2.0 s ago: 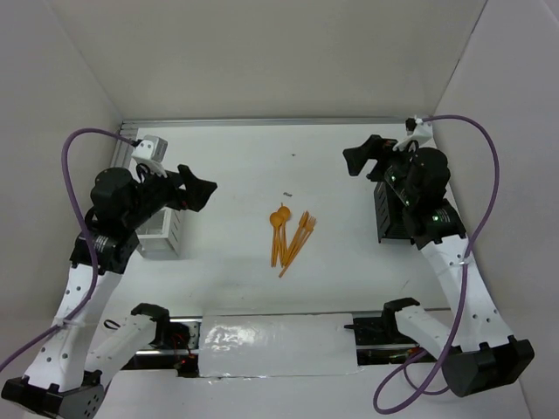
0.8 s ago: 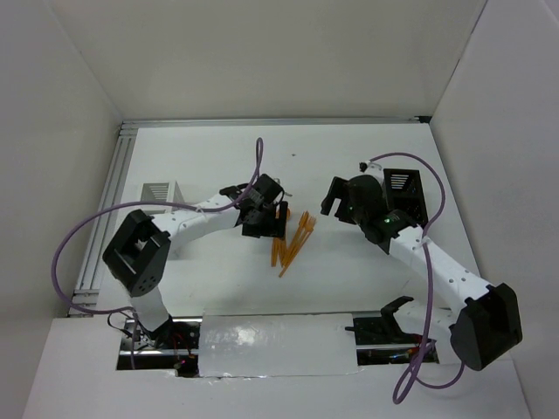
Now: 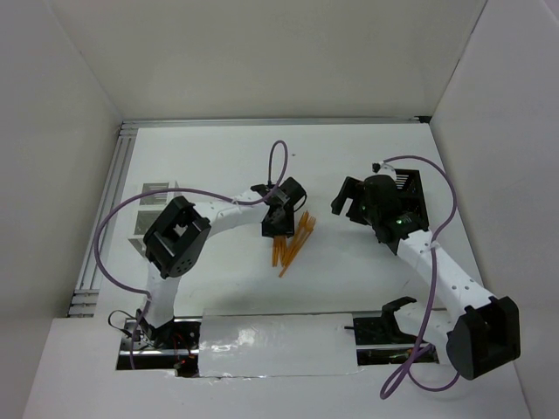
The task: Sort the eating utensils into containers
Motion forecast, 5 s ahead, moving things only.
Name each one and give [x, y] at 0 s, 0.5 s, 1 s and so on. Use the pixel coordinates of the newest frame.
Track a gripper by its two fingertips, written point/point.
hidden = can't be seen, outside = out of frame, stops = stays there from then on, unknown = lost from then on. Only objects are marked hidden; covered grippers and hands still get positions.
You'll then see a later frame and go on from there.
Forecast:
orange plastic spoon: [275, 238] [279, 238] [273, 234] [250, 214] [165, 155] [137, 162] [146, 177] [157, 189] [167, 190] stops
orange plastic spoon: [283, 233] [281, 233] [275, 228] [252, 206] [164, 144] [133, 151] [142, 167] [152, 188] stops
robot's left gripper: [273, 236]/[287, 236] [278, 235]/[282, 235] [278, 234]/[280, 234] [256, 209]/[258, 209] [164, 141]/[166, 141] [133, 155]/[136, 155] [141, 167]/[143, 167] [129, 172]/[149, 168] [147, 145]/[173, 151] [263, 214]/[282, 226] [270, 236]/[288, 243]
robot's right gripper: [333, 203]/[359, 212] [334, 205]/[360, 214] [334, 207]/[360, 216] [328, 206]/[353, 214] [320, 206]/[344, 213] [319, 205]/[343, 212] [319, 206]/[343, 213] [319, 206]/[344, 213] [319, 206]/[344, 213] [323, 210]/[348, 218] [327, 215]/[352, 224]

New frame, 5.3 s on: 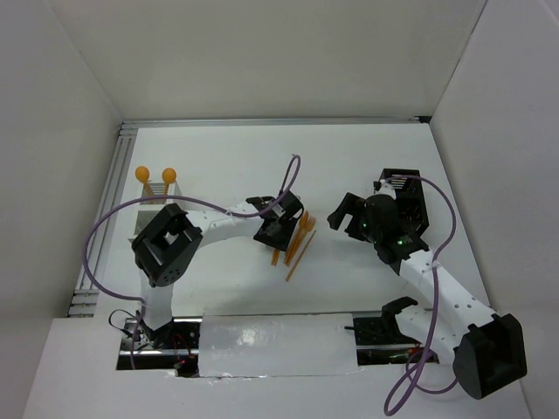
orange plastic knife: [281, 238] [277, 238] [268, 228] [221, 191] [148, 179] [126, 200] [144, 217] stops
robot's left gripper: [266, 242]/[282, 248] [276, 242]/[279, 243] [263, 239]/[265, 240] [235, 198]/[237, 199] [139, 185]/[141, 184] [131, 204]/[133, 203] [125, 203]/[152, 187] [193, 155]/[222, 168] [260, 230]/[279, 244] [261, 243]/[276, 253] [265, 244]/[270, 247]
robot's right gripper: [329, 217]/[354, 227] [330, 218]/[355, 227] [330, 218]/[355, 228] [326, 220]/[351, 229] [320, 223]/[345, 229] [317, 223]/[342, 229] [317, 222]/[342, 228] [318, 220]/[342, 226] [325, 213]/[350, 223] [328, 216]/[352, 225] [330, 216]/[354, 227]

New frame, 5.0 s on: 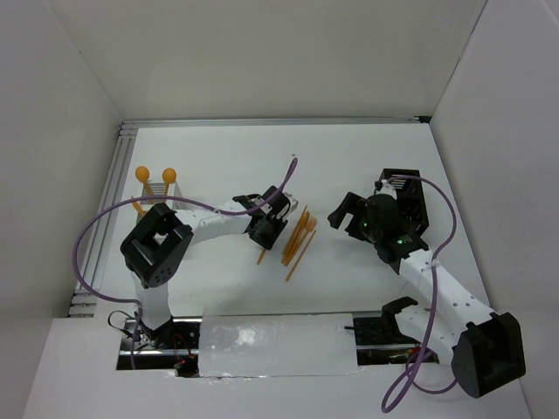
orange plastic knife: [271, 239] [252, 214] [172, 174] [132, 186] hidden hidden hidden [141, 218] stops
orange chopstick: [294, 238] [294, 238] [294, 238] [294, 238] [294, 238] [294, 238] [294, 238] [294, 238] [294, 238] [294, 238] [287, 228]
robot's left gripper: [265, 244]/[271, 248] [257, 233]/[257, 233] [171, 164]/[171, 164] [131, 194]/[131, 194] [140, 225]/[151, 212] [135, 188]/[163, 174] [256, 210]/[271, 224] [294, 233]/[309, 246] [295, 226]/[308, 235] [294, 230]/[304, 235] [297, 230]/[298, 231]
robot's right gripper: [330, 216]/[354, 227] [331, 217]/[355, 227] [327, 220]/[351, 230] [324, 220]/[348, 229] [323, 222]/[347, 230] [323, 221]/[347, 230] [328, 221]/[352, 231] [335, 221]/[359, 233] [339, 225]/[363, 237] stops

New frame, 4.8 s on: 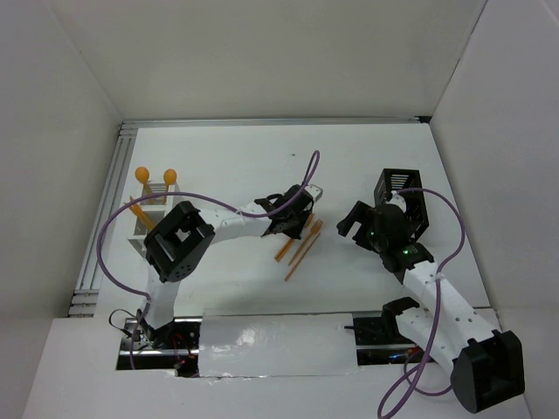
orange chopstick: [292, 236] [285, 224] [286, 228] [310, 205] [311, 212] [312, 217] [342, 191] [398, 153] [419, 168] [415, 172] [412, 175]
orange chopstick: [293, 237] [279, 216] stops
robot's left gripper: [298, 232]/[300, 232] [290, 220]/[291, 221] [290, 224]/[291, 224] [316, 199]/[317, 200] [318, 210]/[319, 211] [323, 208]/[323, 209] [313, 198]/[328, 215] [261, 183]/[280, 193] [261, 197]/[279, 206] [263, 201]/[278, 214] [271, 205]/[276, 218]
robot's right gripper: [339, 224]/[363, 237] [339, 224]/[363, 237] [342, 226]/[366, 239] [344, 209]/[368, 218] [331, 192]/[352, 195] [330, 187]/[337, 188] [348, 170]/[348, 170] [415, 134]/[415, 134] [437, 143]/[438, 143] [413, 148]/[430, 154] [400, 145]/[432, 155]

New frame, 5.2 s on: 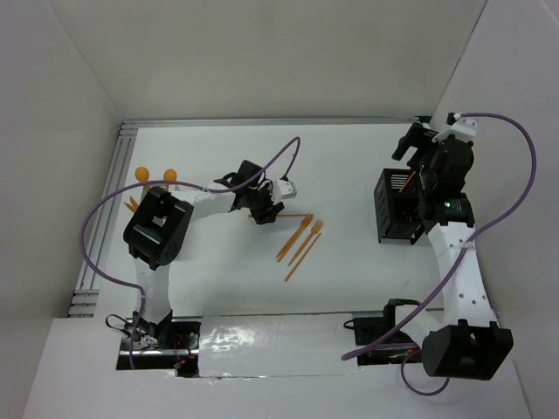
orange chopstick: [278, 216] [276, 216] [273, 218] [266, 228] [265, 230] [263, 235] [272, 237] [293, 220] [303, 217] [348, 193] [405, 161]
robot's left gripper: [271, 210]/[274, 221] [278, 212]/[279, 215] [272, 218]/[272, 219] [262, 230]/[266, 231] [255, 240]/[262, 242] [258, 243]/[259, 243] [267, 243]/[268, 244] [289, 230]/[290, 231] [298, 226]/[299, 226] [290, 215]/[310, 227] [262, 219]/[282, 228]
robot's right gripper: [402, 139]/[435, 150] [400, 140]/[432, 151] [397, 145]/[429, 156] [396, 147]/[427, 157] [396, 148]/[427, 158] [394, 150]/[425, 160] [344, 174]/[365, 181] [301, 193]/[323, 198] [296, 197]/[315, 203] [322, 188]/[322, 189] [414, 142]/[414, 142]

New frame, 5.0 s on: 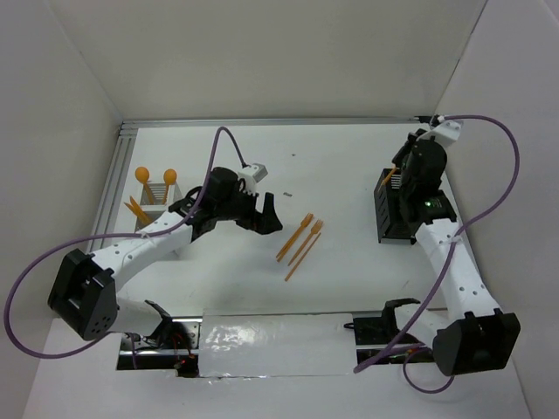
orange chopstick: [404, 160] [418, 173] [414, 178] stops
orange chopstick: [295, 238] [295, 238] [295, 238] [295, 238] [295, 238] [294, 237] [286, 227] [279, 214] [291, 209] [310, 198] [328, 182]
robot's left gripper: [262, 217]/[282, 226] [262, 225]/[281, 234] [262, 228]/[282, 236] [272, 230]/[288, 241] [277, 241]/[290, 252] [285, 245]/[286, 246] [278, 232]/[279, 233] [272, 232]/[273, 232] [288, 221]/[289, 221] [298, 219]/[299, 220] [282, 211]/[301, 225]
robot's right gripper: [409, 142]/[410, 143] [429, 149]/[429, 149] [411, 149]/[426, 155] [400, 140]/[431, 150] [399, 148]/[429, 159] [398, 151]/[428, 162] [397, 152]/[427, 163] [381, 155]/[409, 162] [308, 184]/[328, 186] [297, 190]/[299, 190] [365, 148]/[365, 148]

